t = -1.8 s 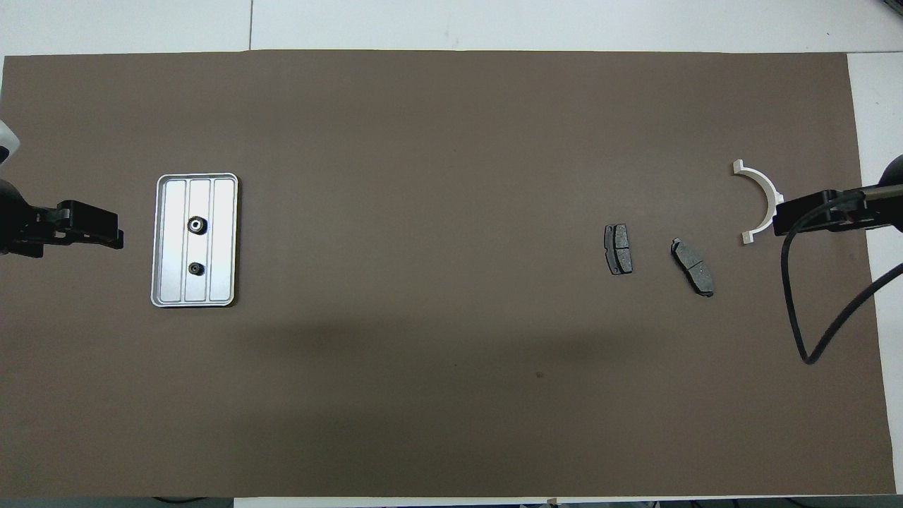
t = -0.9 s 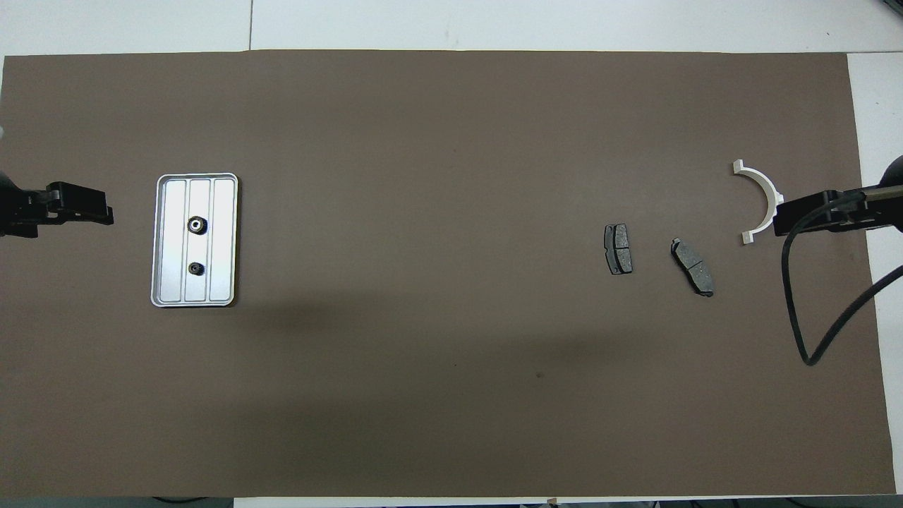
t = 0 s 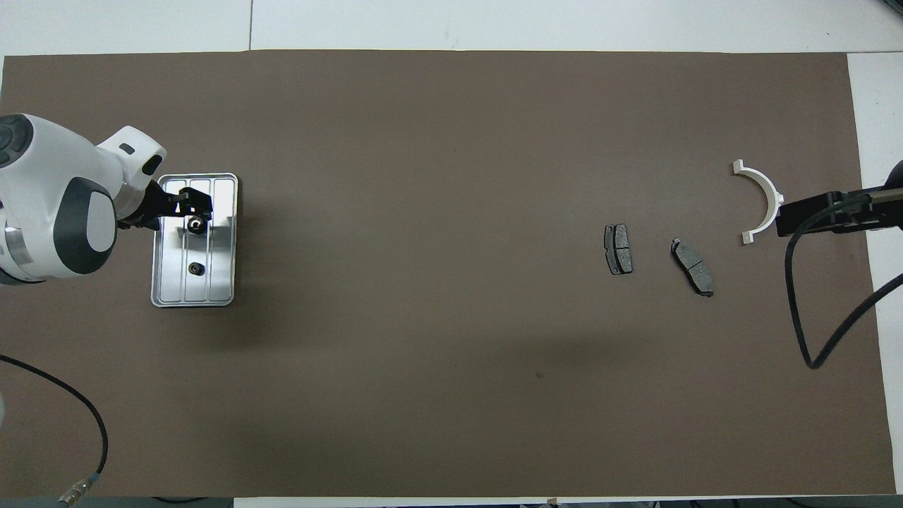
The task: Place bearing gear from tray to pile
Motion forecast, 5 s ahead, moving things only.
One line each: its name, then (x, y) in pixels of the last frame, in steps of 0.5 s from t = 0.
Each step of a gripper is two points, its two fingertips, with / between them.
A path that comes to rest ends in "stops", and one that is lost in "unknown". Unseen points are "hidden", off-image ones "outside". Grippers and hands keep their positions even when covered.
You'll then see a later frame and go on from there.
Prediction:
larger black bearing gear with silver centre: (196, 224) (197, 224) (213, 208) (222, 199) hidden hidden hidden (382, 230) hidden hidden hidden
robot's left gripper: (204, 212)/(155, 222) (209, 222)/(170, 230) (203, 224)/(185, 228) (302, 190)/(285, 199) (393, 222)/(377, 230) (392, 226)/(371, 237) (338, 222)/(289, 239) (211, 244)/(159, 251) (206, 254)/(169, 259) (208, 264)/(178, 269) (206, 266)/(181, 270)
robot's right gripper: (871, 220)/(784, 226) (870, 219)/(783, 226) (868, 219)/(782, 226) (867, 219)/(781, 226) (867, 219)/(781, 226) (805, 223)/(722, 227) (577, 254)/(509, 241) (464, 264)/(410, 244) (421, 242)/(375, 220) (414, 246)/(369, 225) (409, 250)/(367, 231)

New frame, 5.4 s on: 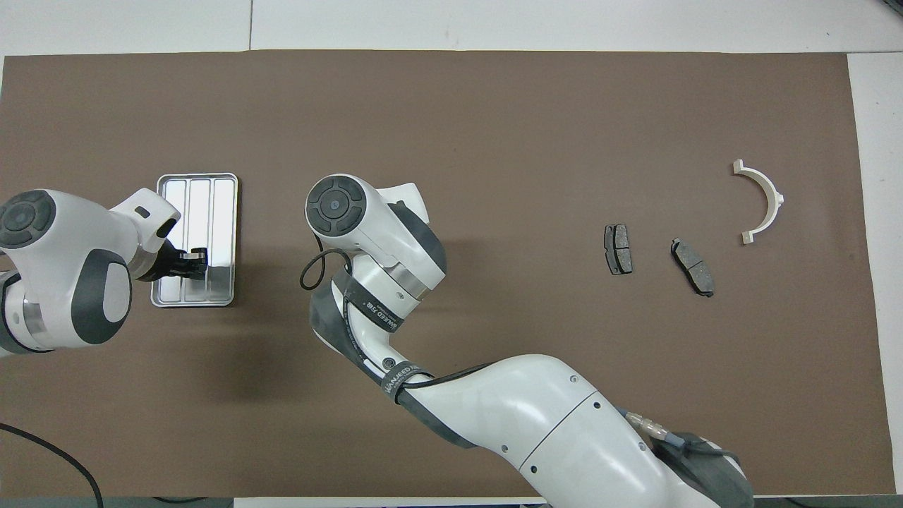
smaller black bearing gear: (196, 268) (186, 244) (189, 239) (257, 221) (334, 206) hidden hidden (397, 229) hidden hidden hidden
robot's left gripper: (198, 266)/(186, 268) (187, 244)/(174, 247) (187, 242)/(174, 245) (228, 221)/(215, 225) (391, 215)/(379, 220) (402, 223)/(391, 228) (402, 225)/(389, 231) (305, 184)/(255, 208) (178, 208)/(113, 230) (148, 229)/(80, 248) (136, 244)/(66, 262)
robot's right gripper: (402, 242)/(375, 229) (395, 234)/(379, 227) (426, 229)/(409, 223) (595, 156)/(571, 158) (684, 133)/(663, 137) (676, 148)/(658, 152) (672, 148)/(654, 152) (669, 157)/(622, 166) (523, 212)/(467, 202) (427, 240)/(380, 224) (423, 231)/(378, 215)

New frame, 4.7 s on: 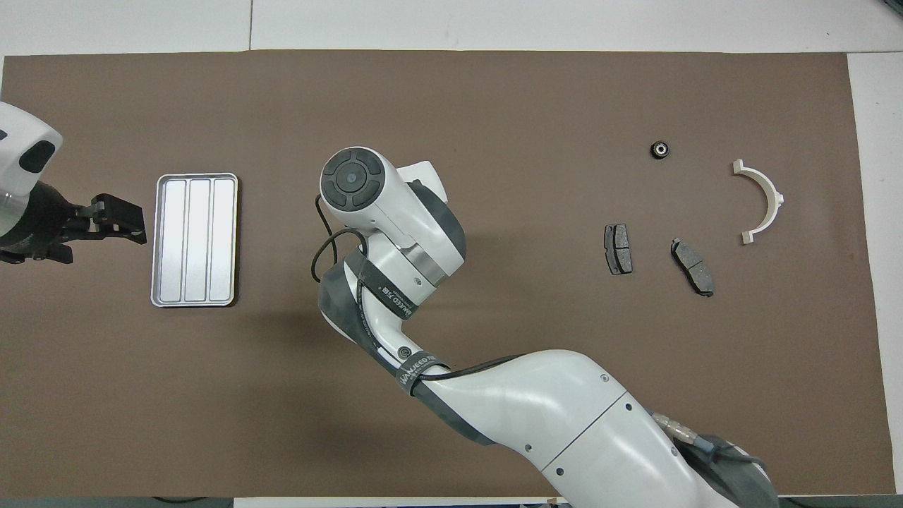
robot's right gripper: (425, 235)/(379, 218) (422, 231)/(378, 214) (422, 230)/(381, 215) (419, 229)/(386, 217) (407, 223)/(397, 219) (446, 205)/(434, 203) (596, 131)/(583, 133) (607, 141)/(595, 143) (624, 144)/(611, 147) (638, 142)/(593, 152) (664, 132)/(611, 142)

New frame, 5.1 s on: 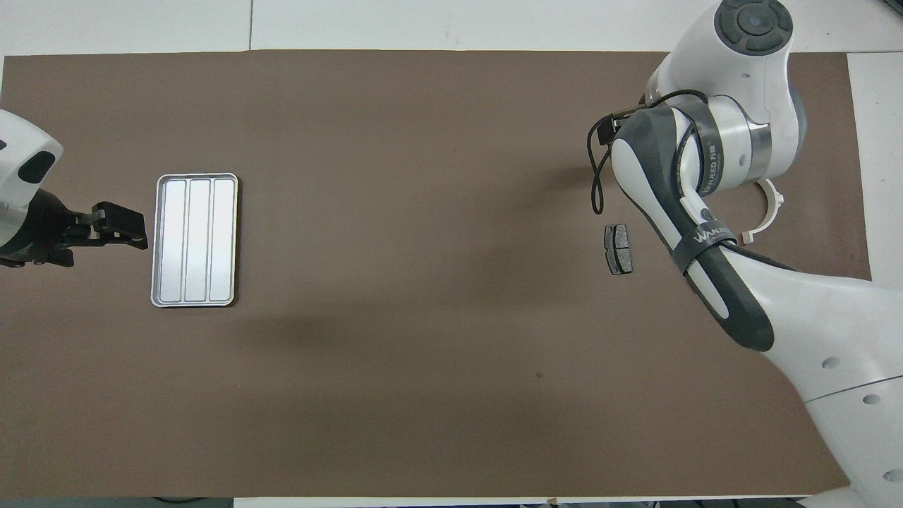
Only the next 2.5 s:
robot's right gripper: (667, 131)/(614, 141) (690, 126)/(634, 136) (773, 147)/(706, 154) (857, 246)/(772, 253) (851, 236)/(768, 243) (858, 228)/(774, 235)

